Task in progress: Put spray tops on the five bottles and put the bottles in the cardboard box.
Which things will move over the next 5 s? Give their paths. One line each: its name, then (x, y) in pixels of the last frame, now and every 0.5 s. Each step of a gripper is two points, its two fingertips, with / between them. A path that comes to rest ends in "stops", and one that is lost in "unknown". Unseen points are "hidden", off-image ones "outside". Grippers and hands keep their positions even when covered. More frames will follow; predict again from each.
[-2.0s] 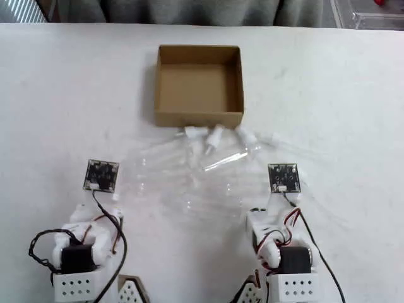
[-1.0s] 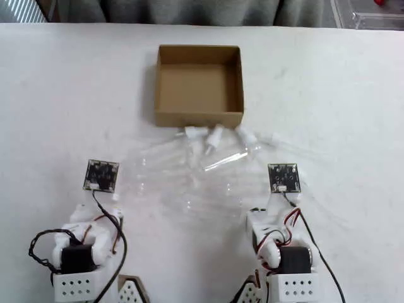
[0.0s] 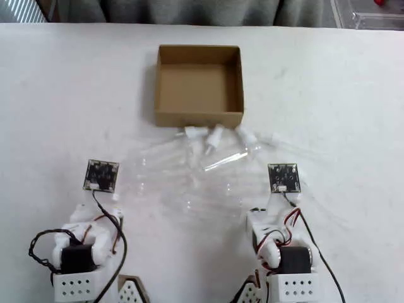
left gripper: (104, 210)/(110, 211) (103, 205)/(110, 206) (103, 199)/(109, 200) (112, 173)/(118, 175) (113, 160)/(122, 161) (91, 154)/(99, 151) (78, 153)/(85, 149) (75, 160)/(82, 157) (74, 164)/(82, 161) (77, 162)/(85, 160) (77, 162)/(85, 160)
right gripper: (272, 213)/(279, 212) (272, 213)/(279, 212) (272, 213)/(279, 212) (272, 213)/(279, 212) (273, 212)/(280, 211) (276, 207)/(283, 206) (281, 178)/(288, 177) (270, 143)/(278, 140) (267, 104)/(276, 103) (241, 91)/(252, 89) (239, 96)/(253, 94)

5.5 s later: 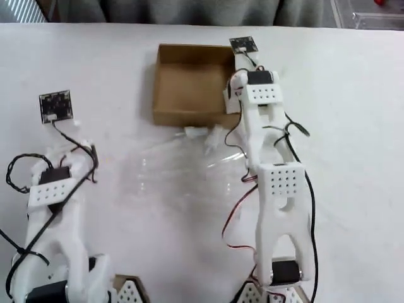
cardboard box: (198, 86) (199, 88) (193, 91) (193, 96) stops
clear plastic bottle: (163, 184) (162, 184) (161, 185) (160, 186) (160, 186) (160, 186) (160, 186) (160, 186) (160, 186) (150, 188) (139, 185)
white spray top: (213, 142) (210, 147) (210, 149) (210, 152) (209, 153) (209, 153) (209, 153) hidden hidden (209, 153) hidden
white spray top: (191, 133) (191, 134) (189, 140) (188, 144) stops
left gripper: (77, 162)/(85, 160) (77, 162)/(85, 160) (77, 162)/(85, 160) (77, 162)/(85, 160) (77, 162)/(85, 160) (79, 162)/(86, 160) (78, 162)/(86, 160) (68, 165)/(75, 162) (61, 167)/(68, 163) (61, 167)/(68, 163) (59, 172)/(66, 167)
right gripper: (238, 101)/(254, 99) (237, 109)/(251, 102) (235, 116)/(248, 107) (235, 116)/(248, 107) (234, 115)/(248, 107) (237, 107)/(250, 100) (231, 124)/(243, 117) (208, 172)/(218, 164) (200, 183)/(210, 175) (184, 181)/(192, 172) (187, 178)/(195, 169)

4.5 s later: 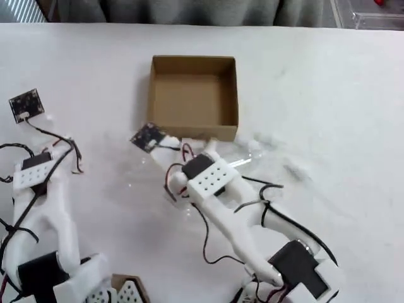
clear plastic bottle: (150, 188) (139, 185) (128, 183) (122, 181) (121, 181) (121, 181) (121, 181) (120, 181) (119, 181) (111, 184) (111, 188)
left gripper: (61, 167)/(68, 163) (59, 172)/(66, 167) (57, 176)/(64, 172) (66, 177)/(73, 172) (86, 173)/(96, 166) (89, 177)/(107, 163) (92, 181)/(118, 161) (94, 182)/(122, 162) (96, 183)/(124, 163) (95, 174)/(126, 172) (99, 178)/(133, 179)
right gripper: (184, 181)/(192, 172) (187, 178)/(195, 169) (190, 174)/(198, 166) (192, 172)/(201, 163) (193, 172)/(202, 163) (194, 172)/(202, 163) (195, 172)/(203, 163) (195, 172)/(203, 163) (195, 172)/(203, 163) (195, 172)/(203, 163) (199, 171)/(207, 162)

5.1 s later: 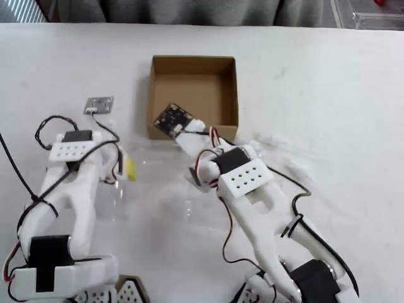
clear plastic bottle: (112, 189) (114, 190) (116, 190) (117, 190) (116, 189) (115, 186) (108, 180) (98, 175) (88, 172) (78, 169) (78, 169)
left gripper: (100, 180)/(135, 181) (101, 181)/(139, 182) (103, 182)/(143, 183) (104, 184)/(145, 184) (102, 186)/(143, 184) (102, 183)/(138, 180) (98, 176)/(129, 174) (87, 174)/(117, 167) (76, 173)/(103, 161) (64, 172)/(90, 155) (64, 172)/(90, 155)
right gripper: (199, 170)/(208, 162) (199, 171)/(208, 163) (199, 172)/(208, 164) (199, 173)/(208, 165) (199, 174)/(208, 166) (199, 174)/(208, 166) (202, 171)/(211, 163) (204, 165)/(216, 157) (205, 159)/(220, 151) (206, 153)/(223, 145) (216, 152)/(234, 145)

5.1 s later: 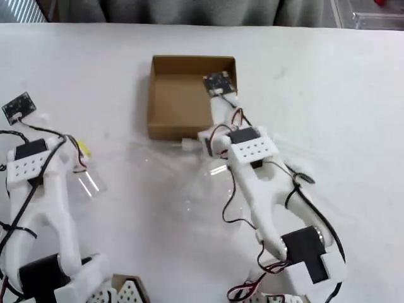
clear plastic bottle: (78, 169) (78, 169) (78, 169) (78, 169) (78, 169) (80, 150) (105, 126) (136, 133) (154, 144) (166, 150) (167, 151)
clear plastic bottle: (210, 213) (210, 213) (210, 214) (210, 215) (210, 216) (204, 227) (199, 226) stops
white spray top: (209, 153) (209, 153) (209, 154) (209, 155) (209, 156) (223, 143) (257, 104) (287, 58) (244, 56) (195, 60) (195, 67)
white spray top: (188, 145) (188, 145) (186, 145) (183, 145) (181, 145) (182, 152) stops
left gripper: (64, 172)/(90, 155) (64, 172)/(90, 155) (64, 172)/(90, 155) (64, 172)/(90, 155) (64, 172)/(90, 155) (66, 151)/(95, 137) (89, 123)/(125, 120) (121, 125)/(157, 132) (140, 133)/(174, 142) (151, 137)/(185, 149) (153, 137)/(187, 149)
right gripper: (218, 152)/(237, 145) (218, 156)/(239, 153) (215, 156)/(233, 153) (211, 157)/(226, 152) (208, 157)/(220, 152) (215, 144)/(231, 137) (245, 102)/(270, 97) (275, 50)/(307, 53) (235, 49)/(268, 49) (187, 54)/(218, 48) (186, 61)/(215, 54)

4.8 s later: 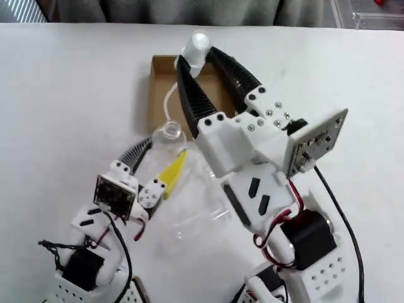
clear plastic bottle: (167, 151) (167, 151) (167, 151) (166, 151) (165, 150) (163, 149) (163, 149) (163, 149) (151, 140) (148, 134) (137, 110)
white spray top: (190, 62) (195, 75) (187, 88) (179, 100) (176, 109) (172, 119) (173, 118) (168, 119) (147, 109) (143, 104) (121, 76)
left gripper: (153, 137)/(186, 150) (153, 136)/(187, 148) (153, 136)/(186, 149) (153, 136)/(185, 149) (151, 135)/(184, 147) (150, 134)/(184, 145) (150, 134)/(184, 145) (150, 134)/(184, 145) (136, 128)/(170, 134) (133, 123)/(167, 129) (121, 105)/(151, 102)
right gripper: (181, 56)/(210, 49) (186, 69)/(213, 62) (178, 85)/(202, 78) (174, 93)/(193, 86) (178, 90)/(192, 84) (183, 86)/(191, 81) (198, 63)/(205, 61) (181, 77)/(188, 74) (208, 82)/(215, 79) (210, 113)/(217, 112) (181, 148)/(187, 145)

